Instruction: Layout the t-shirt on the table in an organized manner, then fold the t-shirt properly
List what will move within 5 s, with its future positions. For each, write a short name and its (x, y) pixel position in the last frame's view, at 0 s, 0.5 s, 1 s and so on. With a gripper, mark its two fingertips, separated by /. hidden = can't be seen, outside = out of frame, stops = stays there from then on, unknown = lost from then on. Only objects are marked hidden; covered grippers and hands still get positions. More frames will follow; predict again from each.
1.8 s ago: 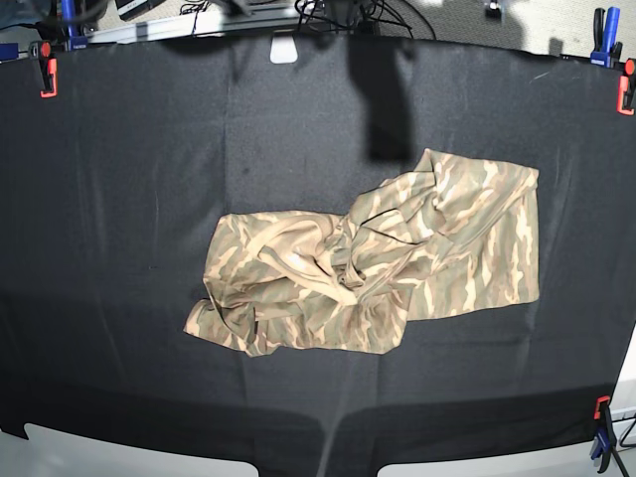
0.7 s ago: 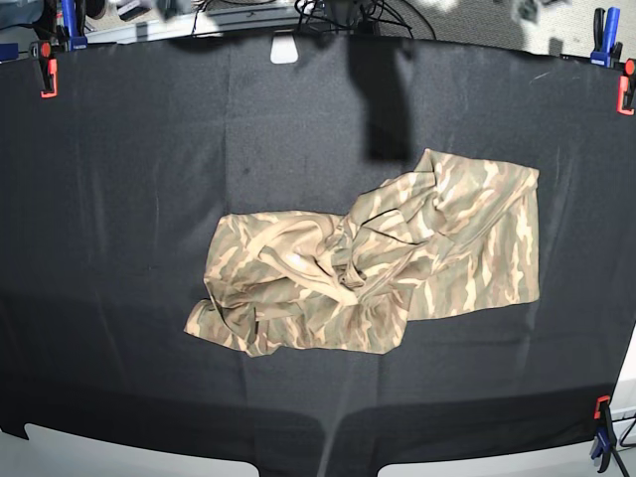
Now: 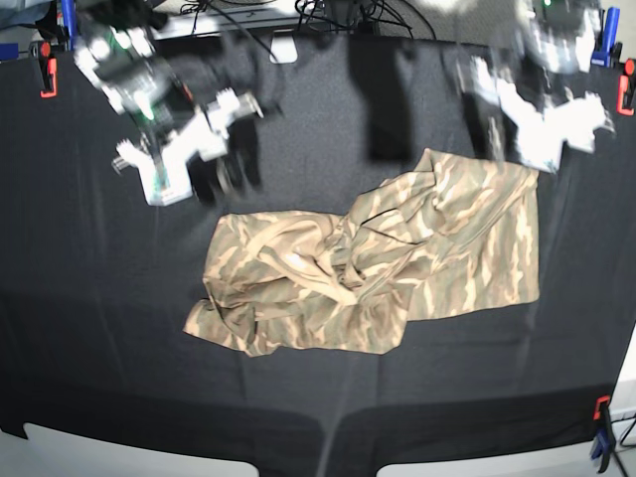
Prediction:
camouflage t-shirt: (376, 259) (376, 259) (376, 259) (376, 259) (376, 259) (376, 259) (376, 259) (376, 259) (376, 259) (375, 259) (324, 226)
robot's left gripper: (537, 177)/(495, 165) (536, 190)/(500, 181) (534, 180)/(499, 171) (534, 181)/(500, 171) (534, 181)/(500, 171) (534, 181)/(500, 171) (534, 181)/(500, 171) (534, 181)/(500, 172) (534, 181)/(499, 172) (541, 193)/(504, 184) (519, 210)/(477, 202)
robot's right gripper: (246, 185)/(223, 196) (344, 235)/(323, 243) (398, 259)/(376, 267) (413, 255)/(391, 263) (417, 262)/(396, 269) (368, 261)/(347, 266) (376, 262)/(355, 268) (379, 261)/(358, 267) (402, 243)/(392, 248) (352, 220)/(350, 221) (153, 165)/(151, 166)

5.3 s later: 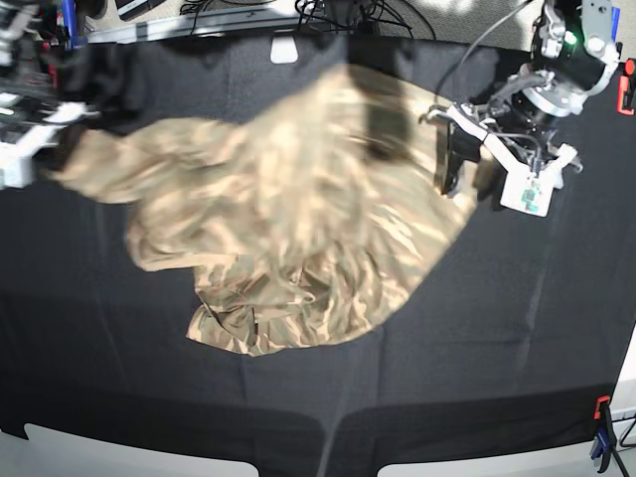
camouflage t-shirt: (293, 207) (257, 188) (259, 188) (259, 188) (259, 188) (259, 188) (259, 188) (258, 188) (255, 192) (300, 208) (341, 219)
robot's left gripper: (488, 205)/(447, 192) (481, 169)/(441, 155) (452, 111)/(418, 103) (453, 121)/(419, 115) (431, 98)/(400, 92) (448, 113)/(415, 107) (446, 116)/(414, 112) (406, 91)/(377, 84) (422, 117)/(421, 116) (544, 230)/(543, 229) (568, 280)/(567, 279)
robot's right gripper: (54, 165)/(53, 165) outside (2, 156)/outside (7, 162)/outside (14, 167)/outside (15, 167)/outside (17, 173)/outside (10, 180)/outside (2, 192)/outside (22, 189)/(0, 191) (70, 166)/(50, 166)

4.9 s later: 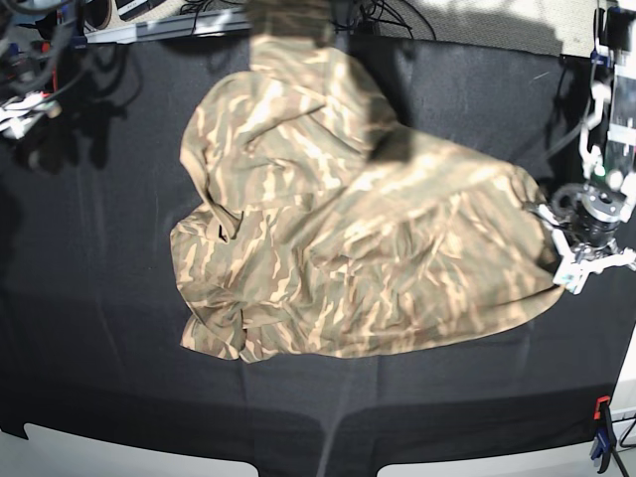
camouflage t-shirt: (339, 221) (344, 216) (344, 216) (339, 218) (326, 223) (314, 228) (306, 248) (308, 265) (313, 274) stops
robot's left gripper: (565, 282)/(564, 281) (573, 275)/(571, 275) (573, 274)/(572, 274) (573, 276)/(572, 275) (579, 300)/(578, 300) (559, 320)/(558, 319) (547, 353)/(546, 353) (525, 383)/(524, 382) (534, 402)/(533, 401) (554, 415)/(539, 408) (554, 405)/(540, 398)
robot's right gripper: (57, 165)/(37, 165) (157, 254)/(131, 259) (169, 307)/(147, 307) (195, 291)/(194, 291) (130, 300)/(129, 300) (99, 324)/(98, 324) (102, 387)/(102, 387) (102, 441)/(102, 441) (103, 438)/(103, 438) (122, 432)/(111, 429) (126, 424)/(115, 422)

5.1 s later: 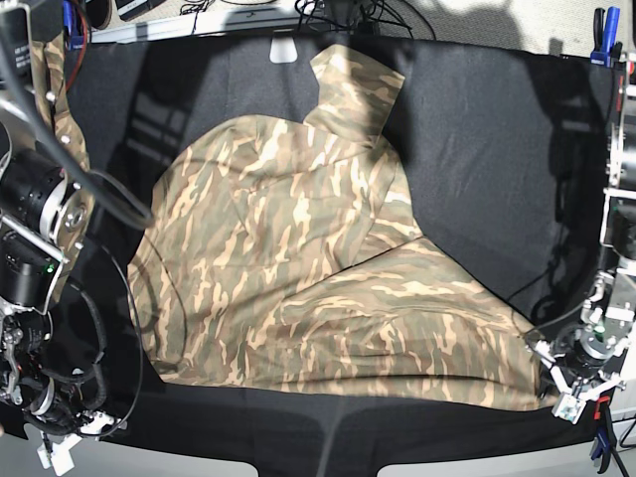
robot's left gripper: (556, 398)/(542, 392) (558, 415)/(543, 412) (483, 377)/(468, 370) (369, 332)/(352, 321) (317, 287)/(304, 274) (294, 308)/(282, 293) (324, 314)/(313, 300) (329, 303)/(315, 291) (326, 304)/(325, 303) (352, 298)/(352, 297) (429, 346)/(428, 345)
robot's right gripper: (127, 423)/(116, 421) (129, 419)/(118, 417) (137, 335)/(126, 335) (79, 278)/(68, 276) (64, 259)/(52, 259) stops

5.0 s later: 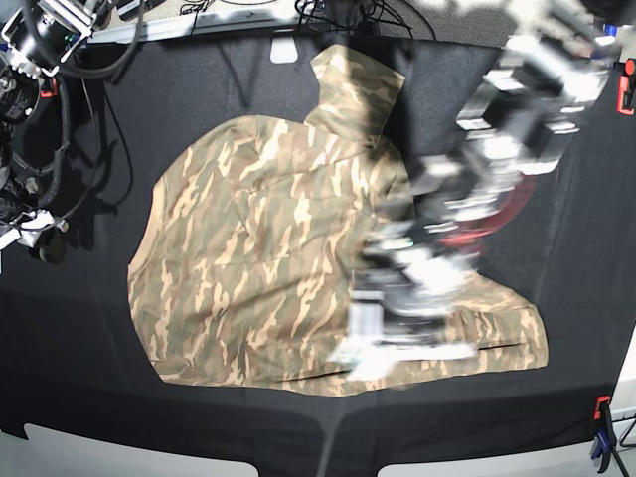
camouflage t-shirt: (312, 266) (319, 260) (333, 254) (370, 238) (370, 238) (370, 238) (370, 238) (370, 238) (370, 238) (368, 237) (351, 228)
robot's left gripper: (429, 346)/(428, 345) (551, 291)/(551, 291) (609, 245)/(608, 244) (634, 198)/(634, 198) outside/(626, 219) (608, 255)/(594, 247) (607, 257)/(593, 249) (607, 257)/(592, 249) (606, 257)/(592, 249) (606, 257)/(592, 249) (608, 247)/(594, 239)
robot's right gripper: (64, 258)/(53, 257) (64, 258)/(53, 257) (64, 258)/(53, 257) (75, 255)/(64, 254) (146, 244)/(126, 243) (208, 222)/(184, 219) (241, 213)/(217, 208) (212, 211)/(185, 208) (217, 191)/(191, 187) (216, 185)/(215, 185) (126, 204)/(125, 204)

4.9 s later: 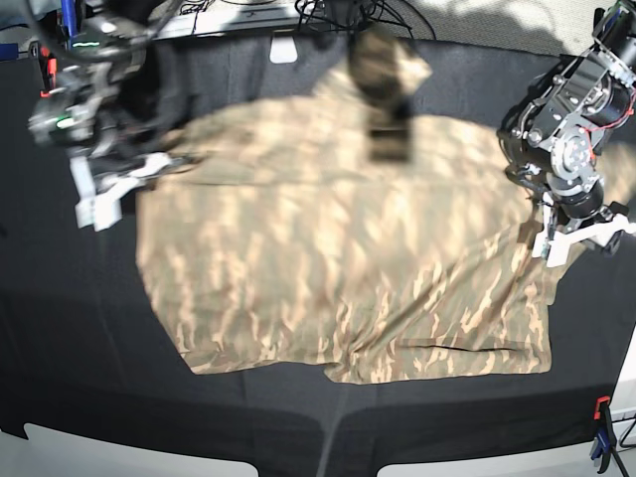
camouflage t-shirt: (361, 229) (314, 228) (293, 219) (288, 217) (288, 217) (288, 217) (288, 217) (289, 216) (281, 225) (265, 248) (266, 247)
robot's left gripper: (609, 252)/(595, 244) (594, 253)/(579, 245) (558, 250)/(542, 241) (547, 272)/(530, 264) (547, 277)/(530, 269) (547, 274)/(530, 266) (546, 272)/(529, 264) (545, 272)/(528, 264) (545, 272)/(528, 264) (545, 272)/(528, 264) (523, 279)/(508, 268)
robot's right gripper: (143, 192)/(142, 192) (65, 225)/(64, 225) (43, 202)/(42, 202) (23, 256)/outside (120, 315)/(96, 316) (91, 340)/(66, 337) (122, 301)/(101, 298) (143, 302)/(141, 302) (84, 359)/(83, 359) (53, 395)/(51, 394) (60, 378)/(40, 372)

